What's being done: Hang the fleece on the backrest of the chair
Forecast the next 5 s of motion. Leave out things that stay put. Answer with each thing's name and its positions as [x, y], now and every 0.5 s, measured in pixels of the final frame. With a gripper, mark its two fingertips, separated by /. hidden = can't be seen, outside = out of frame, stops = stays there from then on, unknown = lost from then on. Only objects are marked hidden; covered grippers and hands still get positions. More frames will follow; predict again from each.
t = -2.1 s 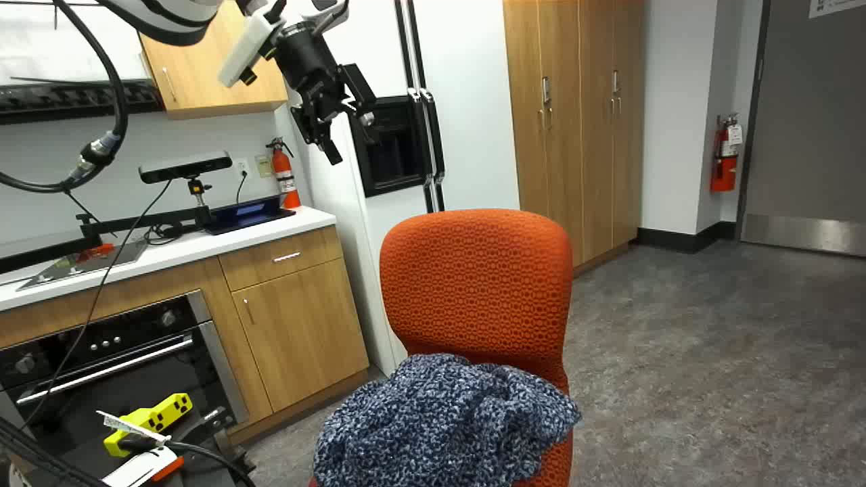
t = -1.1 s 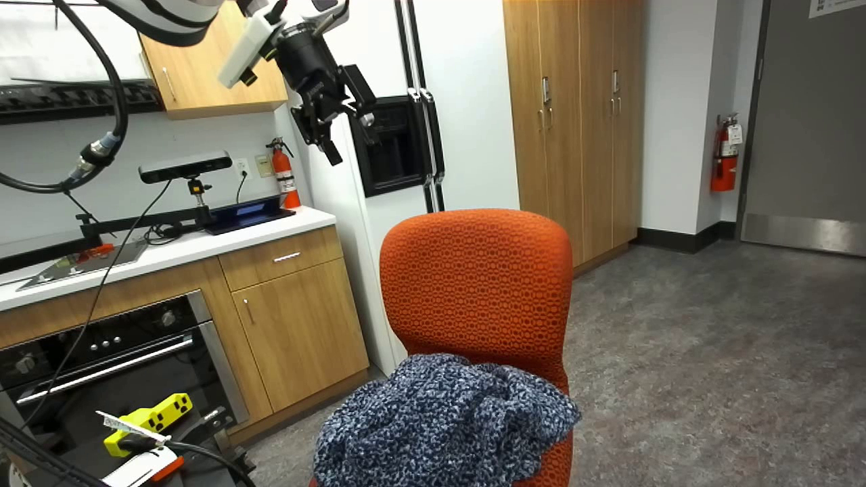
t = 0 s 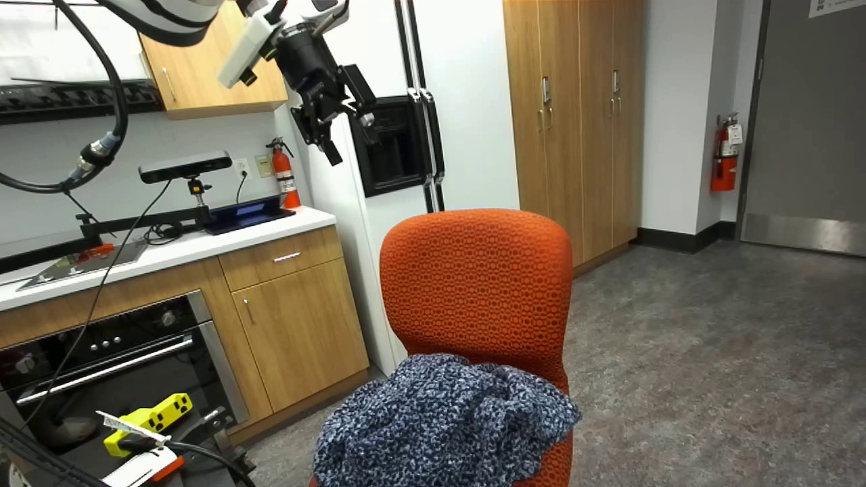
gripper: [374, 142]/[341, 162] [374, 142]/[341, 162] [378, 159]/[346, 172] [392, 213]/[361, 215] [398, 268]/[368, 264] [397, 268]/[367, 264] [384, 322]/[354, 313] [398, 393]/[371, 376] [425, 428]/[397, 409] [455, 432]/[431, 418] [441, 431]/[435, 427]

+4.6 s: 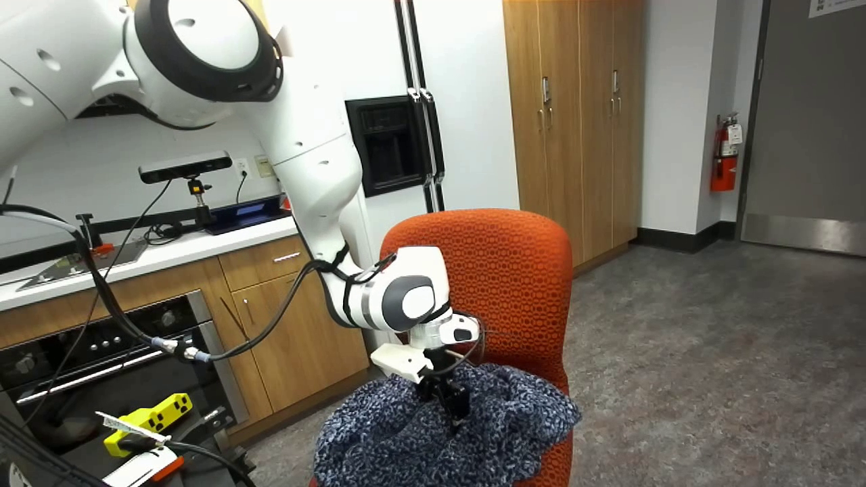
blue speckled fleece: [441, 427] [441, 426] [442, 414] [443, 387] [447, 340] [455, 318] [467, 302] [478, 274] [480, 271] [480, 275] [479, 287]
gripper: [456, 434]/[435, 422] [434, 425]/[430, 423] [423, 355]/[422, 355] [436, 252]/[434, 252] [448, 150]/[447, 150] [472, 117]/[470, 117] [492, 90]/[491, 91] [498, 34]/[497, 36] [477, 13]/[476, 14] [468, 43]/[467, 44] [449, 104]/[448, 104]

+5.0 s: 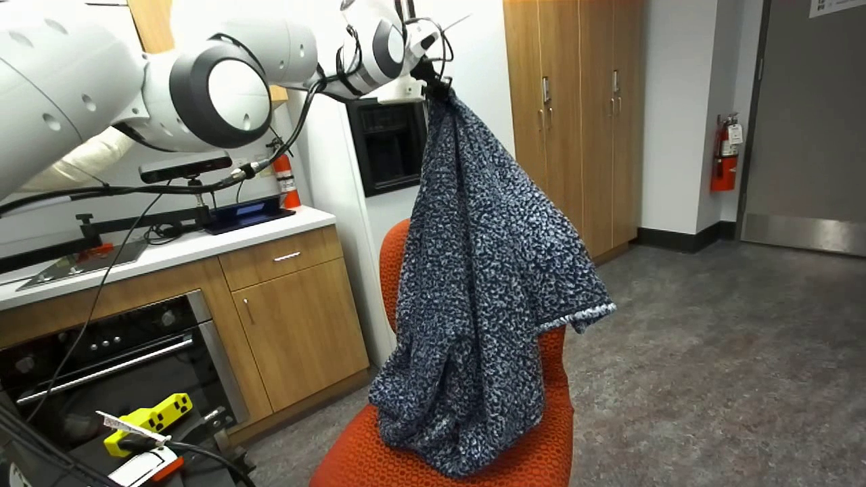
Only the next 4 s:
blue speckled fleece: [479, 287] [479, 306] [480, 317] stops
gripper: [449, 104]/[448, 104] [441, 150]/[435, 150] [444, 170]/[423, 171] [437, 178]/[408, 185] [438, 169]/[410, 179] stops

